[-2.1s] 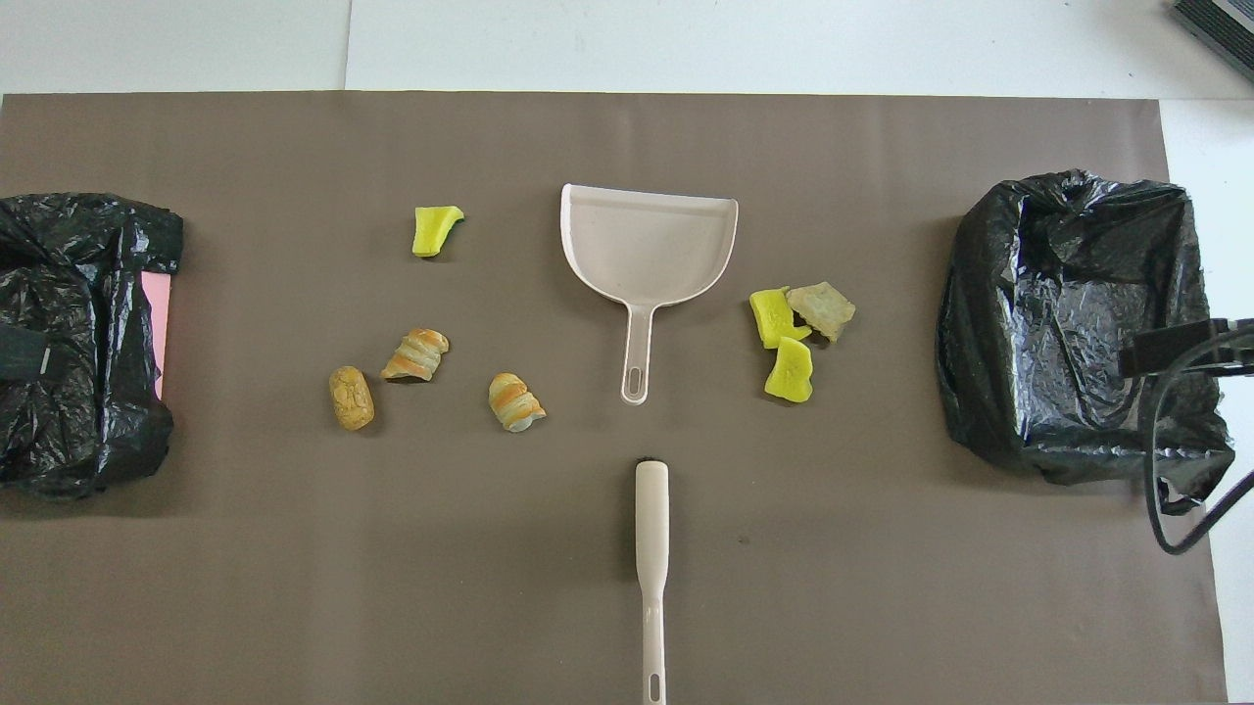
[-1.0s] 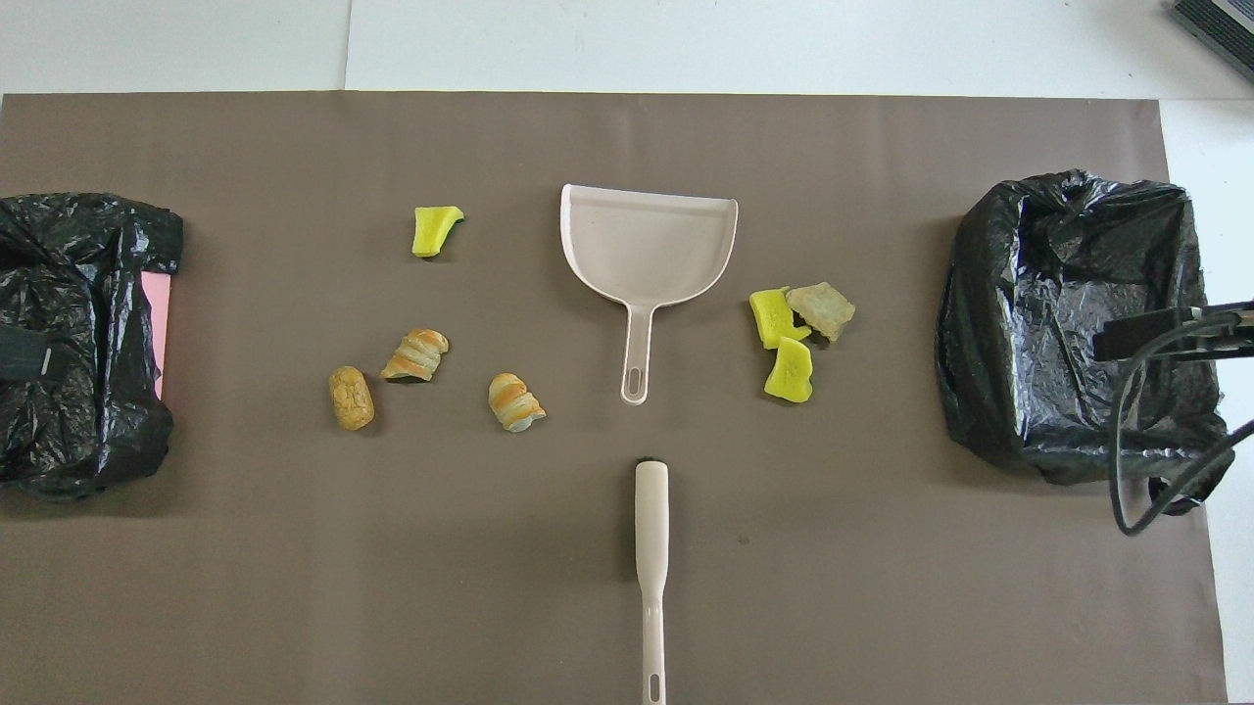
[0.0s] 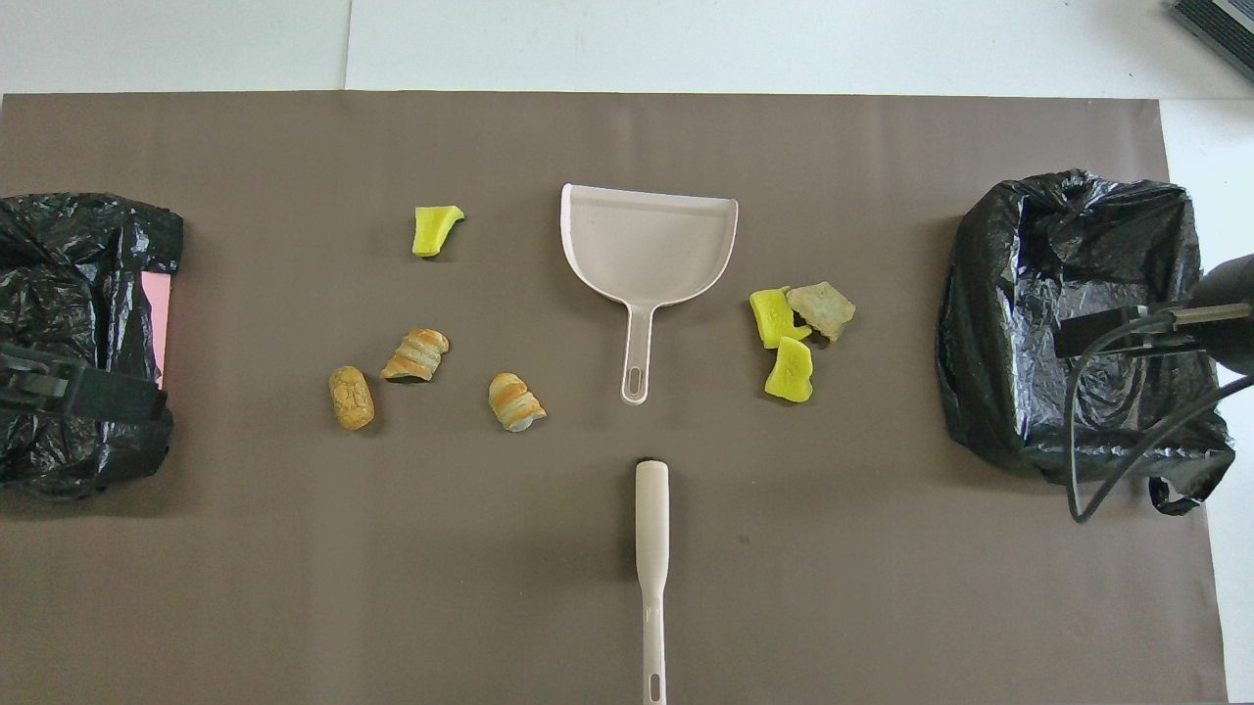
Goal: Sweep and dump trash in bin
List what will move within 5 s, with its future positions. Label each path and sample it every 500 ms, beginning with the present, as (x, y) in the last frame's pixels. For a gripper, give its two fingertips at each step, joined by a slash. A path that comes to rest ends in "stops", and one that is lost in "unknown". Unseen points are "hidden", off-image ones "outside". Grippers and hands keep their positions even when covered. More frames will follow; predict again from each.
beige hand brush: (652, 578) (652, 578) (652, 578) (652, 578) (652, 578) (652, 578) (652, 578) (652, 577) (637, 573) (558, 546) (405, 472)
robot's left gripper: (151, 403)/(27, 381) (227, 431)/(107, 407) (419, 463)/(317, 436) (570, 548)/(482, 522) (653, 607)/(571, 585) (688, 663)/(613, 640) (684, 667)/(613, 647) (673, 649)/(631, 640) (650, 629)/(628, 626) (568, 623)/(545, 622) (421, 527)/(397, 532)
robot's right gripper: (1170, 335)/(1063, 342) (1169, 341)/(1063, 348) (1169, 341)/(1063, 348) (1148, 343)/(1046, 349) (1066, 308)/(976, 312) (913, 306)/(831, 309) (773, 304)/(695, 294) (690, 321)/(617, 313) (680, 344)/(610, 338) (665, 357)/(627, 354) (670, 352)/(646, 352)

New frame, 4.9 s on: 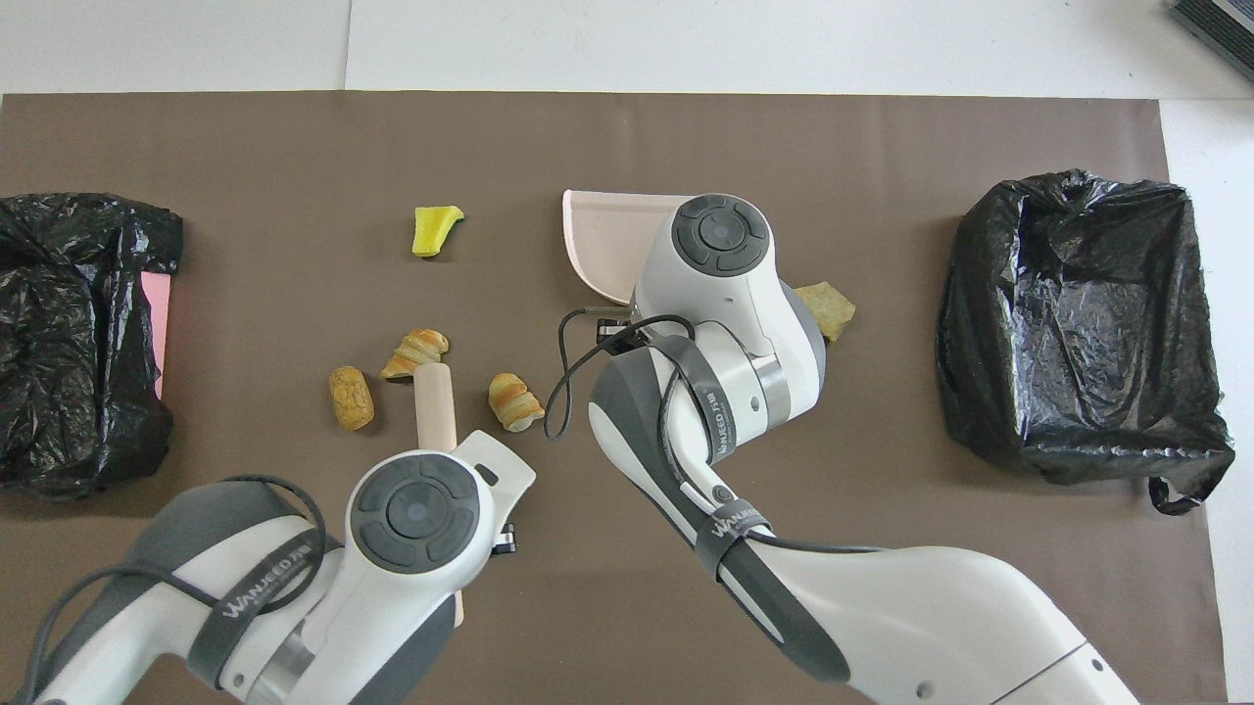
beige dustpan: (649, 266) (674, 253) (670, 369) (659, 428) (644, 440) (620, 439) (622, 439) (617, 436) (590, 405) (567, 375) (565, 379)
beige hand brush: (443, 490) (287, 417) (294, 419) (339, 426) (406, 438) (475, 460) (543, 483) (470, 399) (396, 291) (355, 217) (341, 209)
oval brown bread roll: (351, 398) (351, 398) (351, 398) (383, 406) (453, 427) (520, 454) (589, 486) (592, 487) (567, 454) (542, 418) (541, 421)
striped croissant piece: (415, 354) (415, 354) (415, 354) (430, 356) (485, 362) (557, 387) (615, 409) (618, 409) (598, 377) (576, 345) (575, 350)
striped croissant piece: (515, 401) (515, 401) (515, 401) (516, 402) (517, 403) (569, 435) (631, 459) (637, 460) (615, 429) (591, 399) (587, 406)
robot's left gripper: (458, 550)/(434, 554) (316, 468)/(293, 476) (306, 473)/(283, 477) (337, 483)/(315, 480) (397, 497)/(378, 490) (452, 513)/(434, 504) (522, 546)/(505, 534) (449, 466)/(429, 456) (356, 347)/(337, 337) (331, 267)/(313, 255) (304, 259)/(289, 244)
robot's right gripper: (661, 357)/(637, 355) (764, 355)/(741, 369) (803, 405)/(792, 430) (785, 449)/(780, 475) (761, 455)/(756, 480) (740, 467)/(733, 491) (740, 467)/(733, 491) (740, 467)/(733, 491) (718, 446)/(707, 469) (687, 405)/(676, 427) (690, 420)/(679, 442)

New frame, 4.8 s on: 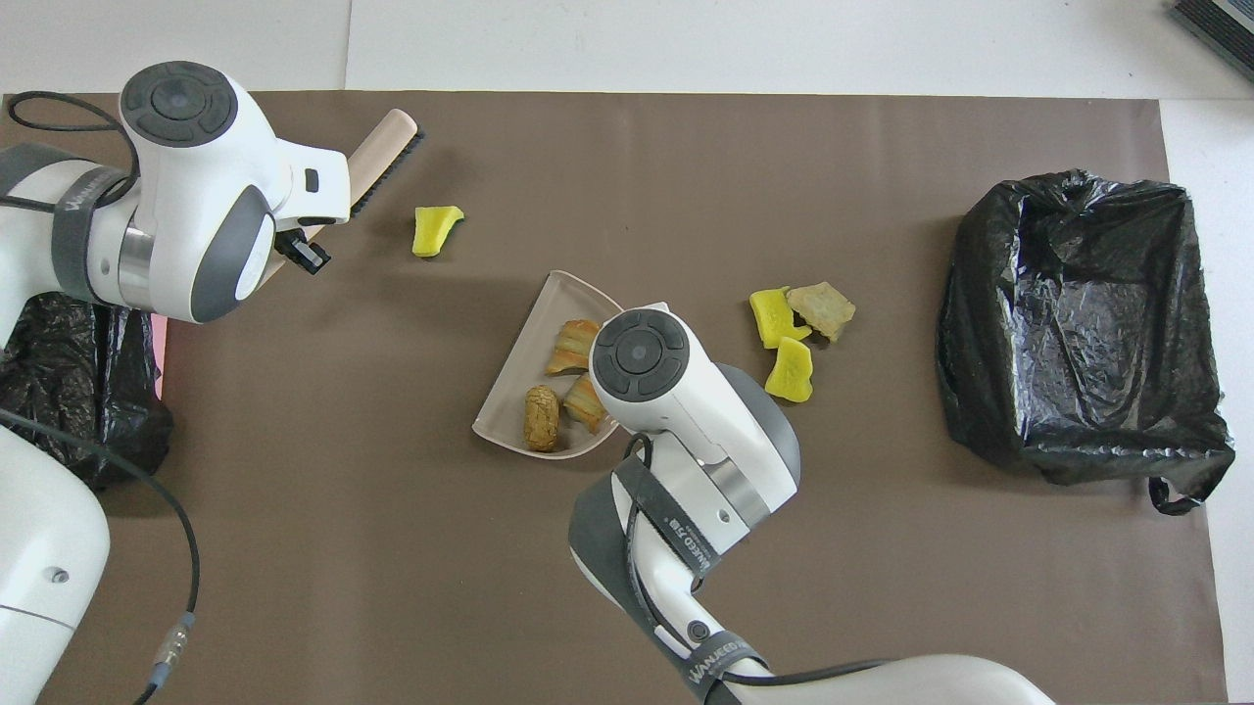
beige dustpan: (564, 376) (567, 383) (568, 388) (568, 390) (570, 391) (579, 390) (600, 382) (628, 366) (678, 338) (817, 276) (1040, 249)
beige hand brush: (337, 198) (346, 226) (371, 264) (418, 329) (470, 396) (498, 425) (488, 408) (477, 385) (473, 393) (521, 472) (604, 571)
yellow sponge piece: (435, 229) (435, 229) (455, 254) (506, 322) (555, 378) (578, 387) (583, 363) (589, 329) (615, 288) (744, 219) (980, 192)
oval brown bread roll: (541, 417) (542, 427) (543, 433) (544, 435) (552, 437) (567, 439) (584, 431) (612, 418) (657, 394) (782, 338) (1001, 314)
striped croissant piece: (574, 347) (575, 356) (576, 362) (576, 364) hidden hidden (628, 354) (659, 333) (705, 306) (835, 247) (1057, 222)
striped croissant piece: (586, 401) (589, 412) (590, 419) (591, 421) (598, 419) (612, 415) (634, 407) (665, 392) (714, 367) (842, 314) (1058, 293)
robot's left gripper: (298, 253)/(281, 239) (310, 265)/(296, 250) (323, 298)/(311, 281) (371, 369)/(361, 353) (431, 452)/(420, 436) (473, 478)/(460, 462) (453, 470)/(437, 457) (461, 442)/(441, 433) (467, 453)/(446, 447) (502, 520)/(481, 514) (608, 656)/(586, 653)
robot's right gripper: (685, 414)/(674, 436) (690, 425)/(679, 447) (690, 428)/(680, 450) (691, 429)/(680, 452) (691, 430)/(680, 452) (701, 432)/(690, 455) (723, 421)/(712, 444) (760, 406)/(750, 430) (821, 382)/(810, 408) (954, 328)/(941, 356) (1185, 320)/(1171, 347)

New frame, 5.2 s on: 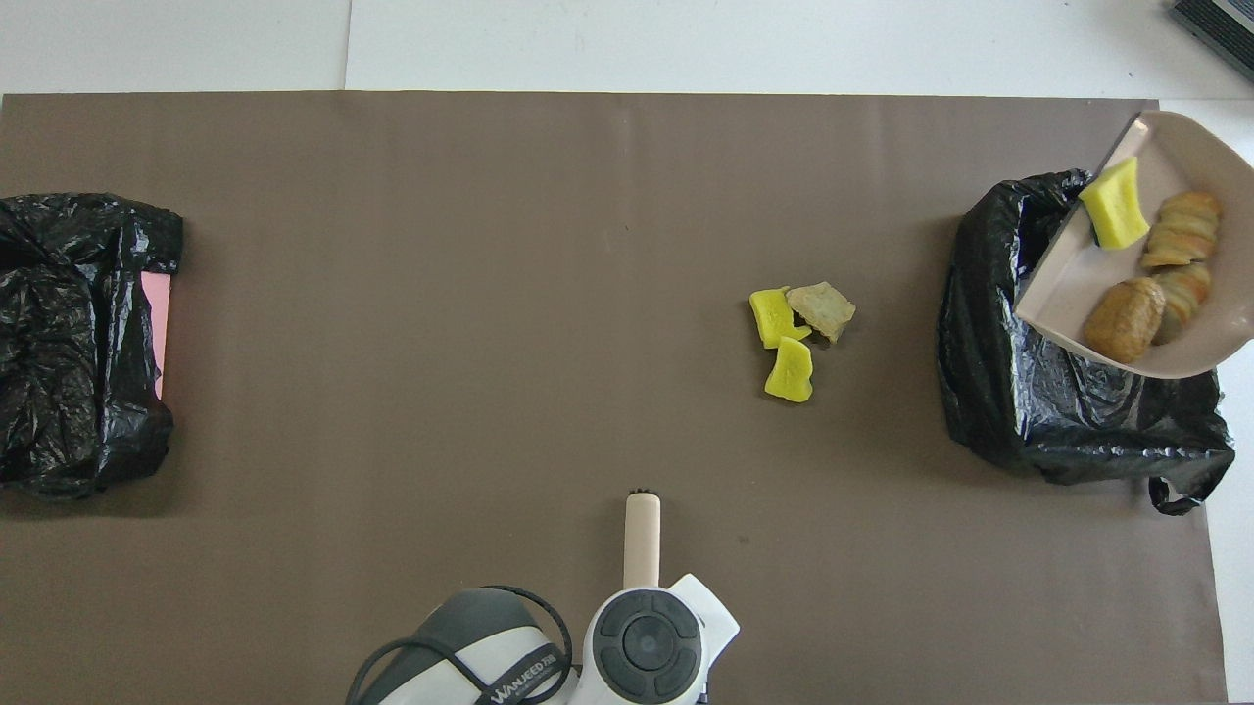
beige dustpan: (1160, 255) (1197, 299) (1215, 339) (1216, 337) (1214, 334) (1208, 341) (1014, 314) (814, 272) (722, 230) (639, 223) (608, 238)
yellow sponge piece: (1115, 204) (1133, 272) (1123, 330) (1095, 350) (1084, 354) (1084, 354) (1084, 354) hidden (1084, 354) stops
oval brown bread roll: (1125, 319) (1154, 363) (1162, 400) (1134, 410) (1122, 409) (1124, 409) hidden hidden (1125, 409) stops
striped croissant piece: (1182, 229) (1189, 272) (1171, 308) (1125, 315) (1106, 315) (1107, 315) hidden (1107, 315) stops
striped croissant piece: (1178, 302) (1200, 331) (1204, 356) (1167, 360) hidden hidden hidden (1138, 358) stops
robot's left gripper: (648, 689)/(625, 688) (666, 698)/(645, 700) (670, 698)/(641, 701) (684, 589)/(602, 595) (551, 420)/(460, 408) (360, 329)/(251, 315) (166, 332)/(46, 311) (116, 353)/outside (98, 357)/outside stops
robot's right gripper: outside outside outside outside outside outside (1203, 314)/(1197, 349) (939, 369)/(914, 389) (775, 341)/(749, 349) (662, 329)/(637, 331) (622, 335)/(593, 335)

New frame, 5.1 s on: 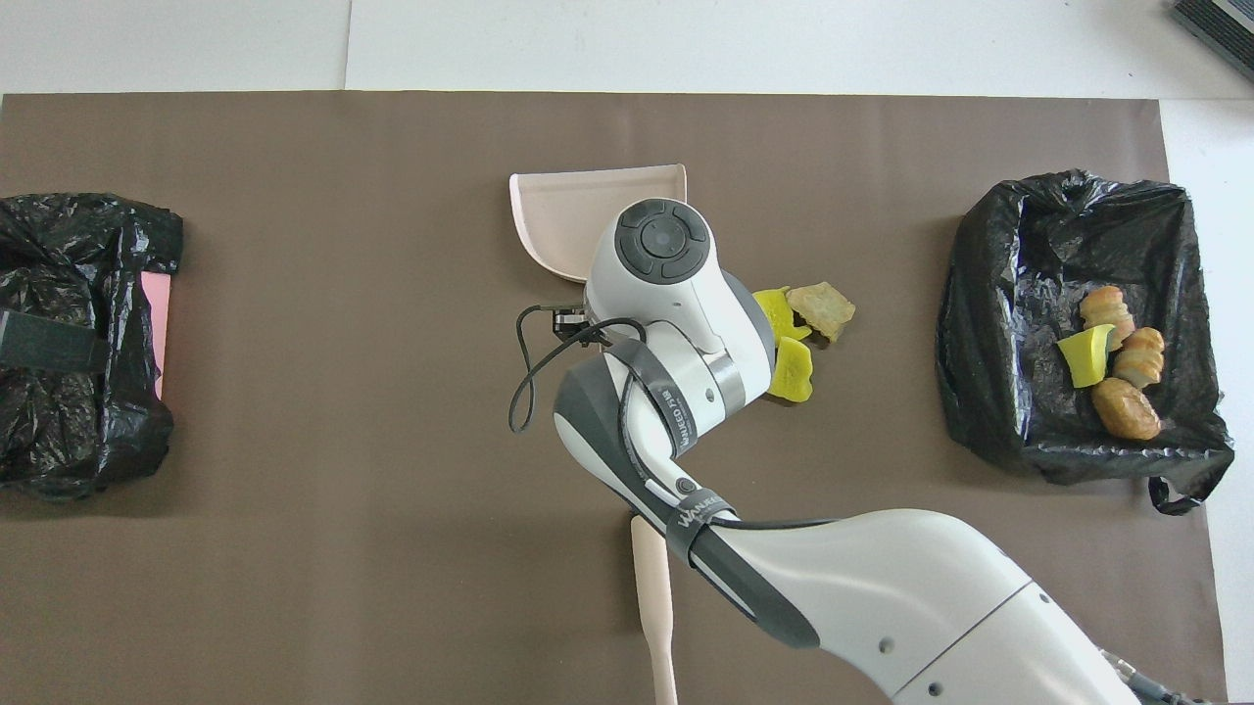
beige dustpan: (602, 241) (602, 241) (602, 241) (602, 241) (602, 241) (602, 241) (602, 241) (604, 240) (614, 229) (592, 208) (577, 242)
beige hand brush: (656, 621) (656, 621) (656, 621) (656, 621) (660, 617) (676, 603) (795, 506) (901, 356) (928, 304) (899, 334) (893, 348)
yellow sponge piece: (776, 317) (776, 317) (776, 317) (776, 317) (776, 317) (776, 317) (776, 317) (776, 317) (776, 317) (773, 318) (748, 326)
robot's left gripper: (93, 355)/outside (113, 359)/outside (115, 345)/outside (308, 286)/(201, 255) (465, 264)/(374, 229) (631, 295)/(554, 270) (651, 309)/(582, 288) (631, 317)/(577, 304) (606, 302)/(582, 296) (560, 285)/(537, 273) (510, 302)/(492, 282)
robot's right gripper: (627, 337)/(589, 337) (673, 376)/(597, 379) (707, 571)/(625, 586) (711, 673)/(635, 690) (692, 685)/(648, 696) (695, 664)/(675, 667) (813, 561)/(792, 564) (935, 395)/(912, 401) (963, 347)/(941, 354) (923, 383)/(903, 390) (904, 406)/(884, 412)

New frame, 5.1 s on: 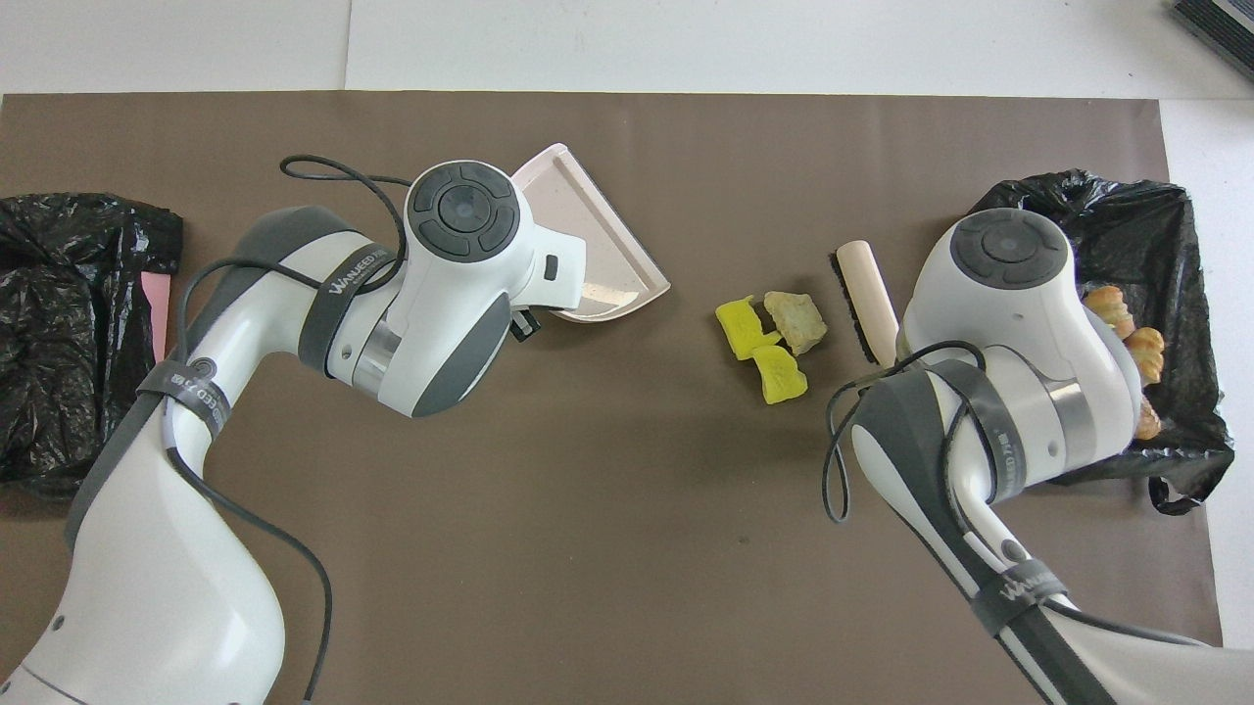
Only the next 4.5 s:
beige dustpan: (574, 249) (559, 287) (570, 321) (566, 351) (548, 368) (524, 354) (424, 313) (280, 296) (104, 314) (0, 351)
beige hand brush: (891, 351) (911, 385) (798, 415) (686, 428) (663, 436) (704, 495) (678, 559) (667, 581) stops
yellow sponge piece: (743, 327) (743, 327) (682, 339) (580, 362) (536, 374) (508, 360) (402, 325) (333, 304) hidden hidden
yellow sponge piece: (780, 374) (780, 374) (727, 379) (626, 389) (576, 396) (554, 387) (456, 346) (392, 321) hidden hidden
pale tan pastry piece: (796, 321) (796, 321) (735, 322) (641, 334) (595, 344) (570, 329) (469, 282) (404, 253) hidden hidden
robot's left gripper: (502, 305)/(486, 284) (467, 319)/(460, 295) (484, 349)/(479, 324) (479, 379)/(476, 353) (458, 388)/(456, 363) (430, 377)/(427, 352) (358, 356)/(353, 331) (121, 341)/(110, 313) outside outside
robot's right gripper: (923, 404)/(902, 410) (951, 434)/(931, 441) (824, 461)/(804, 466) (696, 492)/(677, 495) (677, 482)/(656, 484) (720, 575)/(695, 575) (692, 637)/(670, 638) (681, 651)/(660, 653) (692, 645)/(637, 648) (712, 542)/(634, 544)

